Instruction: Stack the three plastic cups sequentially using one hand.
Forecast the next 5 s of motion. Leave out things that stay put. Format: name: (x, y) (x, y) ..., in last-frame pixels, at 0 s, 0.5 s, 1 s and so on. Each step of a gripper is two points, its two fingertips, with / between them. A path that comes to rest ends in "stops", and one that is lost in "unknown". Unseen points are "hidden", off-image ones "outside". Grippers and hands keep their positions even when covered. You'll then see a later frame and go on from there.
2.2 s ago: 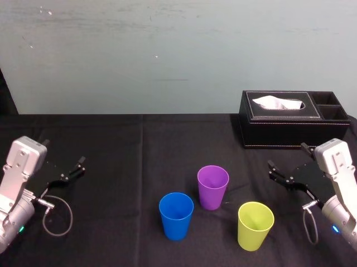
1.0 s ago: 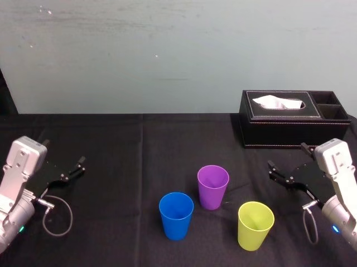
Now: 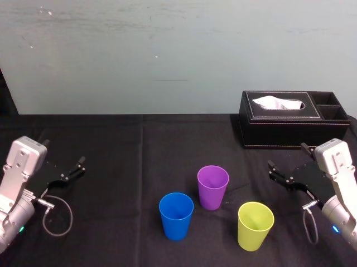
robot's right gripper: (270, 161)/(301, 145) (271, 159)/(302, 144) (282, 164)/(314, 149) (290, 168)/(322, 152) (297, 192)/(329, 176) (304, 207)/(336, 192) (291, 244)/(321, 227) (264, 253)/(292, 234) (248, 242)/(275, 224) (239, 235)/(267, 219) (235, 234)/(263, 219)

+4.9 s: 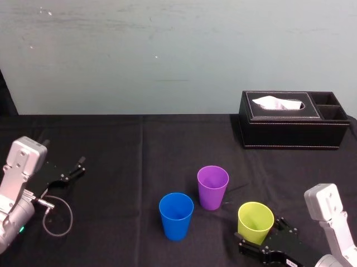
lime green plastic cup: (255, 225) (254, 225) (254, 225) (254, 212) (255, 192) (255, 171) (241, 155) (226, 151) (217, 155) (212, 160) (211, 163)
robot's right gripper: (236, 235)/(264, 219) (231, 232)/(259, 216) (231, 230)/(259, 214) (234, 228)/(256, 216) (238, 222)/(259, 210) (238, 176)/(260, 165) (222, 154)/(244, 144) (207, 153)/(228, 143) (200, 158)/(220, 147) (195, 162)/(215, 151) (195, 167)/(215, 157)

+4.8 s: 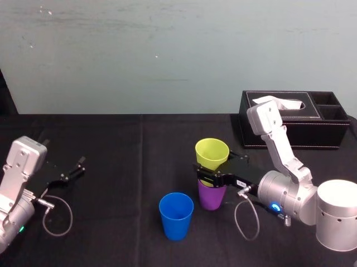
lime green plastic cup: (211, 162) (212, 168) (213, 183) stops
robot's right gripper: (195, 164)/(215, 153) (195, 167)/(215, 156) (192, 169)/(219, 154) (199, 163)/(226, 148) (211, 210)/(237, 189) (201, 243)/(225, 219) (188, 244)/(213, 221) (196, 243)/(221, 221) (196, 243)/(221, 221) (196, 243)/(220, 221) (187, 243)/(212, 220)

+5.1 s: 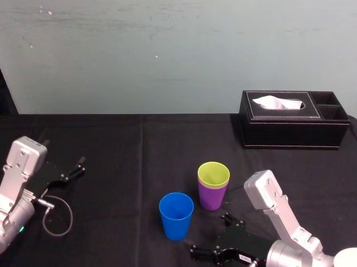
blue plastic cup: (176, 215) (176, 215) (176, 215) (176, 215) (176, 215) (176, 215) (176, 215) (178, 214) (186, 189) (194, 164) (204, 161)
robot's right gripper: (185, 242)/(210, 219) (174, 238)/(198, 215) (170, 234)/(195, 212) (166, 230)/(191, 209) (162, 228)/(187, 208) (160, 229)/(185, 208) (161, 228)/(186, 208) (164, 225)/(182, 210) (169, 208)/(187, 192) (178, 176)/(197, 161) (198, 165)/(217, 153)

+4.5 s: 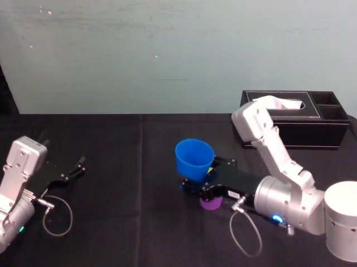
blue plastic cup: (194, 164) (204, 161) (215, 159) (217, 159) (216, 159) (217, 159) (216, 165) (215, 172) (213, 180) stops
robot's right gripper: (178, 176)/(197, 161) (198, 165)/(217, 153) (207, 167)/(225, 155) (202, 170)/(221, 158) (201, 168)/(220, 156) (202, 168)/(221, 156) (202, 170)/(221, 159) (198, 173)/(225, 156) (202, 165)/(230, 149) (236, 149)/(270, 139) (255, 168)/(290, 163)

